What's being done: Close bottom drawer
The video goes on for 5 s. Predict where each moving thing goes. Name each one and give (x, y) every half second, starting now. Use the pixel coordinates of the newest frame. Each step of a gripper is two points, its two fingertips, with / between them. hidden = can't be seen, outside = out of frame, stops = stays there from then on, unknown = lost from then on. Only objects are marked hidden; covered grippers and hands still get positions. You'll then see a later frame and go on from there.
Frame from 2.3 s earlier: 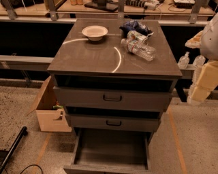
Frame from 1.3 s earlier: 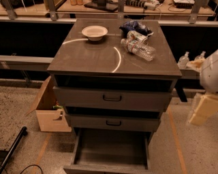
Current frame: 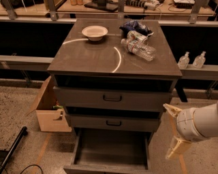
robot gripper: (164, 105)/(167, 158) (161, 115)/(164, 166) (157, 124)/(160, 171) (152, 133)/(153, 173) (149, 135)/(151, 173) (143, 135)/(143, 173) (139, 137)/(139, 173) (138, 140)/(138, 172) (137, 142)/(137, 171) (137, 152)/(136, 165) (138, 158)/(137, 163)

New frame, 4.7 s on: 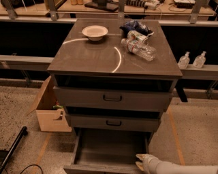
gray drawer with black handle: (111, 153) (111, 153) (111, 153) (111, 153) (111, 153) (111, 153) (111, 153) (111, 153) (111, 152) (111, 150) (111, 148)
robot gripper: (137, 156)/(136, 163) (138, 159)/(138, 163) (137, 162)/(137, 165) (136, 166)/(135, 168) (134, 169)/(133, 171) (133, 170)/(132, 172) (134, 172)/(133, 173) (134, 173)/(133, 173) (134, 172)/(133, 173) (133, 169)/(133, 171) (133, 165)/(132, 167)

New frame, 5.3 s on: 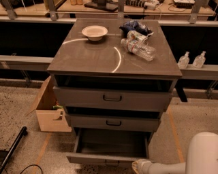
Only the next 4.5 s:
gray drawer with black handle: (111, 146) (112, 143) (112, 140) (112, 137) (112, 135) (113, 133) stops
robot gripper: (133, 163)/(132, 165) (132, 158)/(131, 160) (130, 153)/(130, 155) (128, 148)/(127, 150) (126, 145)/(126, 146) (126, 143)/(125, 144) (126, 141)/(125, 143) (126, 141)/(125, 142) (128, 143)/(127, 145) (134, 152)/(133, 154)

